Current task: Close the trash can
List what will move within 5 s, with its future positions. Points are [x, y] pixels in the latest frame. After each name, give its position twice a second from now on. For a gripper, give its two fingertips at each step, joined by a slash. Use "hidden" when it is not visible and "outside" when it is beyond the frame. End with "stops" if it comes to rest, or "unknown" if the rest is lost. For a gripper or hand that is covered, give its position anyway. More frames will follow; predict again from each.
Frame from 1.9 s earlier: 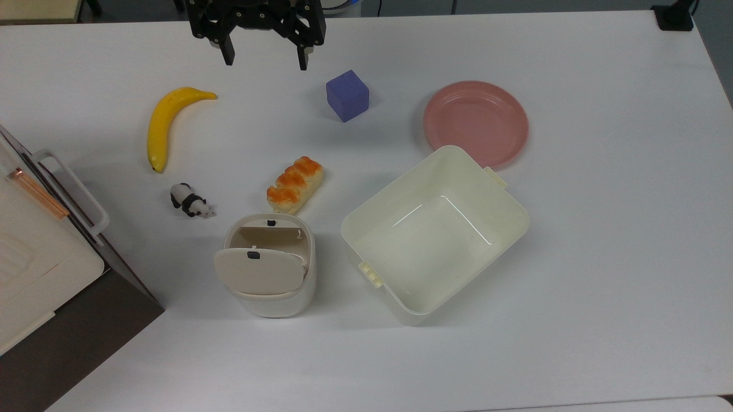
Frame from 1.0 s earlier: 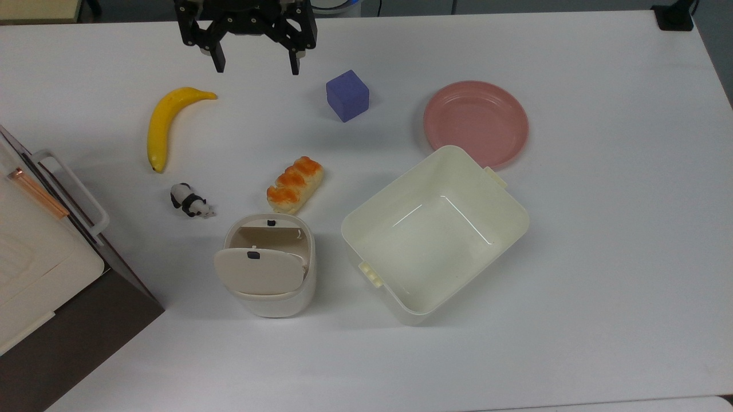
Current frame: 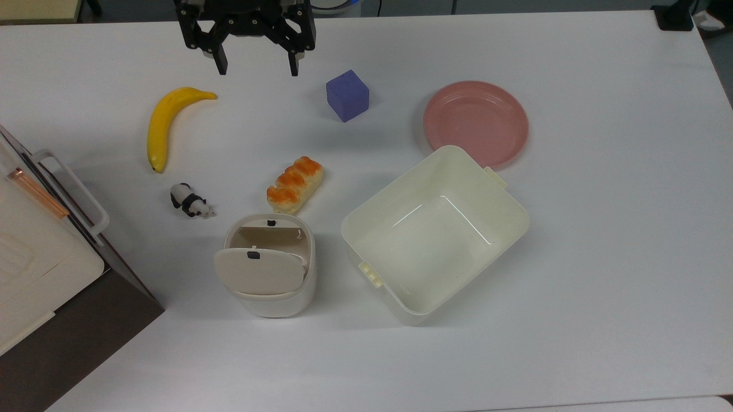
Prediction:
gripper: [227, 71]/[293, 72] [226, 70]/[294, 71] [226, 70]/[294, 71] [233, 74]/[289, 75] [251, 123]/[254, 123] [238, 211]/[239, 212] [249, 254]/[250, 254] [256, 264]/[257, 264] [252, 263]/[252, 263] [244, 250]/[245, 251] [251, 235]/[252, 236]

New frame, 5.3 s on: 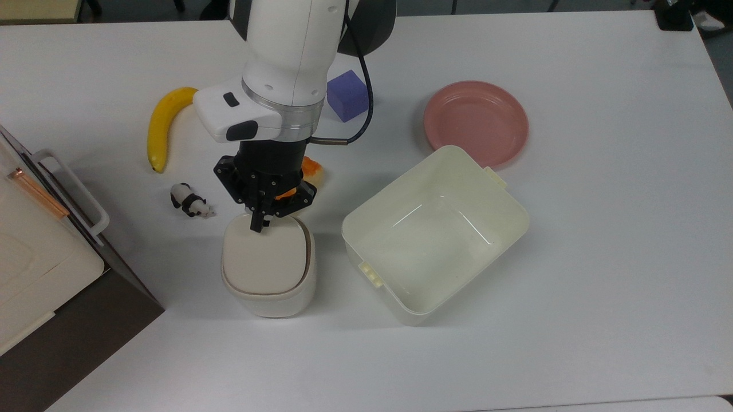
gripper: [258, 228]/[258, 228] [265, 221]/[265, 221] [263, 222]/[264, 222] [263, 223]/[263, 223] [260, 227]/[261, 227] [256, 207]/[256, 207] [287, 119]/[287, 119] [287, 77]/[304, 78] [265, 73]/[319, 75] [259, 68]/[326, 70] [258, 61]/[326, 63]

